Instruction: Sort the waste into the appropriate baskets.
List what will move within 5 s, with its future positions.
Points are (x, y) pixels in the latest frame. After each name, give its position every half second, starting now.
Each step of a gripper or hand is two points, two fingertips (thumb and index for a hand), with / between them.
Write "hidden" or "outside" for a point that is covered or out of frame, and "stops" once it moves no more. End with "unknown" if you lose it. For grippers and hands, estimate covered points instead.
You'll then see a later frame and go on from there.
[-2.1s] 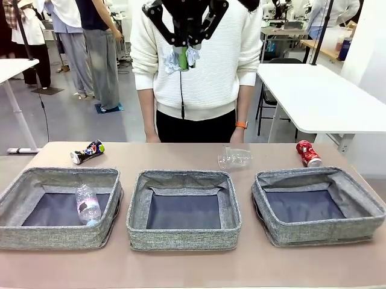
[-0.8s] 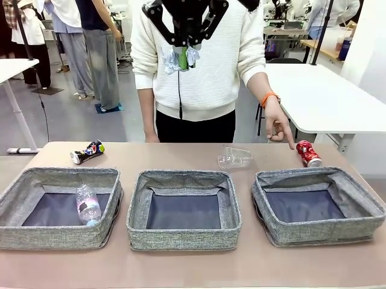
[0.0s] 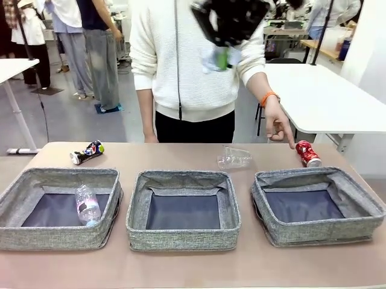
crumpled white paper: (221, 60) (350, 155) (314, 163) (311, 163) (305, 181) (299, 198) (296, 209) stops
hand on the left: (157, 148)/(152, 156) (159, 148)/(153, 157) (158, 148)/(153, 156) (159, 148)/(154, 156) (159, 148)/(153, 156) (158, 148)/(152, 156) (155, 148)/(149, 156) (148, 148)/(143, 156) (143, 148)/(138, 157) (143, 148)/(138, 156) (147, 147)/(143, 156)
hand on the right: (269, 137)/(294, 148) (269, 136)/(293, 148) (270, 134)/(295, 145) (271, 133)/(296, 144) (268, 130)/(291, 141) (265, 127)/(287, 137) (255, 129)/(273, 139) (232, 140)/(243, 148) (218, 146)/(225, 153) (219, 146)/(226, 153) (221, 145)/(227, 152)
robot's right gripper: (236, 69)/(232, 69) (351, 158)/(347, 158) (318, 170)/(315, 169) (313, 170)/(311, 169) (324, 174)/(300, 165) (326, 171)/(301, 162) (310, 167)/(288, 145) (355, 126)/(375, 78) outside (381, 124)/outside (382, 125)/outside

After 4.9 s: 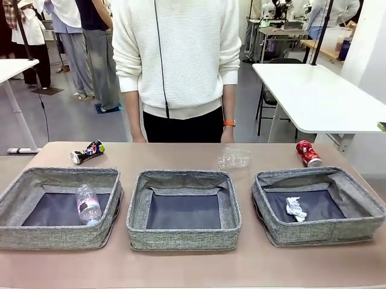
hand on the left: (146, 148)/(141, 156) (152, 147)/(147, 155) (153, 145)/(148, 154) (155, 144)/(149, 153) (156, 143)/(151, 152) (158, 143)/(152, 152) stops
hand on the right: (221, 146)/(227, 154) (220, 137)/(228, 142) (218, 118)/(232, 133) (219, 120)/(234, 137) (220, 119)/(234, 137) (220, 119)/(234, 136) (221, 120)/(235, 136) (221, 121)/(234, 138) (220, 121)/(233, 139) (219, 121)/(231, 138) (217, 121)/(230, 138)
robot's right gripper: (382, 125)/outside (382, 125)/outside (382, 125)/outside (382, 125)/outside (363, 129)/(383, 82) (276, 136)/(260, 118) (269, 139)/(258, 128) (266, 131)/(271, 138) (265, 126)/(271, 138) (244, 146)/(251, 160) (233, 151)/(240, 164)

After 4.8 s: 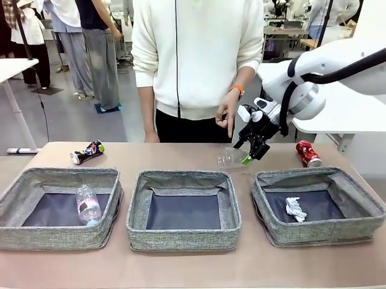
clear plastic cup: (235, 158) (235, 160) (235, 160) (237, 160) (239, 160) (254, 141) (259, 134) (247, 132) (231, 123) (215, 114) (205, 97)
hand on the left: (159, 144)/(154, 154) (160, 144)/(154, 154) (160, 144)/(154, 154) (159, 145)/(153, 154) (158, 145)/(152, 154) (153, 146)/(148, 154) (146, 147)/(141, 155) (143, 147)/(138, 155) (142, 146)/(137, 155) (141, 145)/(136, 154) (147, 145)/(141, 154)
hand on the right: (218, 120)/(230, 137) (217, 121)/(230, 138) (217, 121)/(230, 138) (217, 122)/(229, 139) (216, 123)/(228, 139) (217, 133)/(224, 142) (215, 143)/(221, 149) (213, 146)/(219, 154) (212, 146)/(217, 154) (210, 146)/(216, 154) (216, 147)/(221, 154)
robot's right gripper: (236, 149)/(243, 163) (231, 152)/(238, 165) (233, 160)/(235, 164) (234, 160)/(237, 165) (238, 161)/(238, 162) (247, 151)/(248, 151) (260, 122)/(260, 122) (257, 131)/(256, 132) (219, 127)/(218, 128) (211, 116)/(209, 117) (186, 51)/(183, 51)

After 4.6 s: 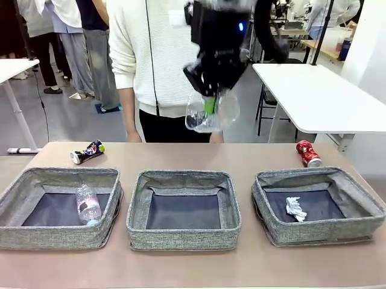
clear plastic cup: (212, 112) (203, 93) (195, 75) (186, 56) (185, 57) (184, 57) (184, 57) (184, 57) (184, 57) (131, 99) (87, 142)
hand on the left: (141, 145)/(136, 154) (148, 145)/(143, 154) (155, 146)/(150, 154) (162, 146)/(157, 154) (160, 145)/(155, 154) (158, 145)/(153, 154) (137, 143)/(126, 151) (116, 140)/(100, 149) (103, 145)/(82, 157) (101, 149)/(79, 163) (102, 149)/(80, 162)
hand on the right: (210, 146)/(215, 154) (217, 147)/(222, 155) (224, 148)/(229, 156) (232, 149)/(236, 157) (229, 149)/(233, 157) (227, 149)/(230, 158) (227, 149)/(230, 158) (226, 149)/(230, 158) (227, 149)/(231, 158) stops
robot's right gripper: (213, 107)/(210, 107) (179, 40)/(175, 40) (186, 48)/(183, 48) (189, 53)/(186, 54) (188, 54)/(185, 54) (188, 54)/(185, 54) (188, 54)/(185, 54) (188, 54)/(185, 54) (188, 54)/(185, 54) (155, 75)/(152, 75) (53, 167)/(50, 168)

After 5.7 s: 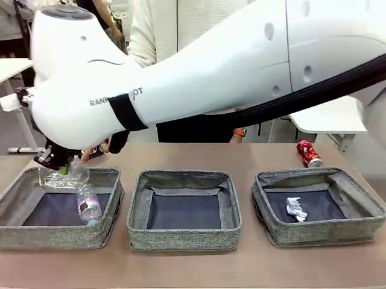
clear plastic cup: (64, 175) (50, 191) (36, 207) (42, 208) (63, 207) stops
hand on the left: (103, 149)/(82, 161) (104, 149)/(83, 161) (104, 149)/(84, 161) outside (154, 134)/(157, 140) (139, 146)/(134, 155) (143, 147)/(138, 156) (148, 147)/(143, 155) (154, 145)/(149, 154) (156, 141)/(150, 150) (152, 134)/(146, 142)
hand on the right: (229, 149)/(233, 158) (228, 149)/(231, 158) (226, 149)/(230, 158) (220, 149)/(224, 157) (210, 148)/(215, 156) (212, 148)/(217, 157) (213, 148)/(218, 156) (217, 148)/(222, 156) (222, 148)/(227, 156) (226, 148)/(230, 156) (226, 147)/(231, 156)
robot's right gripper: (62, 171)/(60, 173) (77, 155)/(48, 176) (79, 152)/(52, 171) (80, 151)/(49, 170) (118, 131)/(84, 135) (219, 149)/(209, 140) (208, 136)/(196, 124) (308, 134)/(308, 102) outside (385, 161)/outside outside

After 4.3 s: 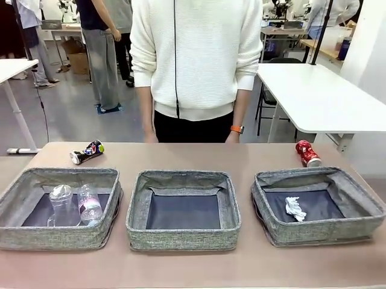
hand on the left: (157, 144)/(152, 154) (153, 137)/(148, 145) (150, 129)/(143, 136) (138, 124)/(126, 131) (124, 123)/(103, 132) (123, 123)/(103, 132) (123, 123)/(103, 132) (123, 123)/(102, 132) (124, 124)/(103, 133) (125, 124)/(106, 134) (126, 125)/(108, 135)
robot's left gripper: outside outside outside outside outside (8, 124)/(5, 135) (14, 126)/(5, 132) (42, 119)/(28, 122) (84, 137)/(66, 134) (90, 139)/(72, 134) (104, 155)/(87, 147)

